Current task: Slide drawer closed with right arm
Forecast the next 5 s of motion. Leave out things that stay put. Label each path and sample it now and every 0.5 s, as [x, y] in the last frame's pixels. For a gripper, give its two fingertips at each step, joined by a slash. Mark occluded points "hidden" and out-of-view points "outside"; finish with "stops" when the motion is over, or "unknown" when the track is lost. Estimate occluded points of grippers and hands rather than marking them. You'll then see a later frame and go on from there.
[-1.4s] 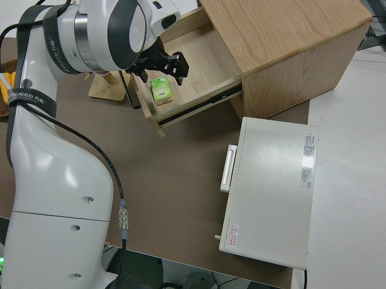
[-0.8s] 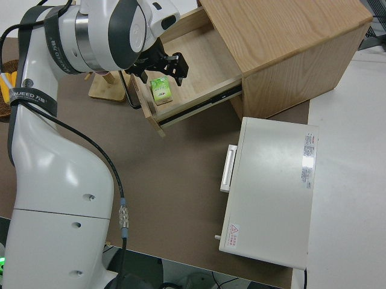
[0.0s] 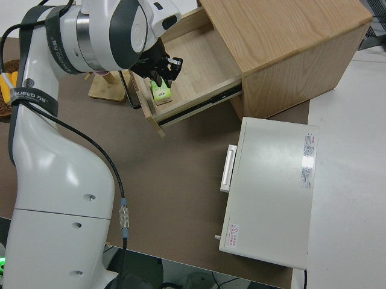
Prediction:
wooden drawer with black handle: [181, 69] [181, 69] [181, 69] [181, 69] [181, 69] [181, 69] [181, 69] [181, 69] [181, 69] [185, 67] [195, 62]
small green box: [161, 90] [161, 90] [161, 90] [161, 90] [161, 90] [161, 90] [161, 90] [161, 90] [161, 90] [165, 89] [176, 84]
black robot gripper: [159, 86]/[169, 87] [150, 87]/[156, 88] [138, 89]/[141, 89] [108, 95]/[110, 94] [77, 101]/[80, 99] [90, 104]/[93, 102] [103, 107]/[106, 105] [115, 108]/[118, 106] [122, 106]/[125, 104] [130, 102]/[133, 100] [140, 95]/[143, 93]

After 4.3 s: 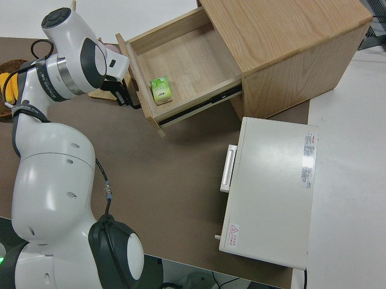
wooden drawer with black handle: [181, 69] [192, 64] [207, 57] [224, 49] [241, 42] [251, 37] [261, 33] stops
small green box: [161, 90] [172, 85] [187, 79] [204, 71] [221, 63] hidden hidden hidden hidden hidden hidden
black robot gripper: [127, 105]/[130, 103] [137, 97]/[140, 95] [152, 92]/[155, 90] [171, 87]/[174, 86] [190, 83]/[193, 81] [202, 81]/[205, 80] [213, 80]/[216, 78] [198, 78]/[201, 76] [182, 75]/[185, 73] [157, 80]/[160, 78] [132, 85]/[134, 84]

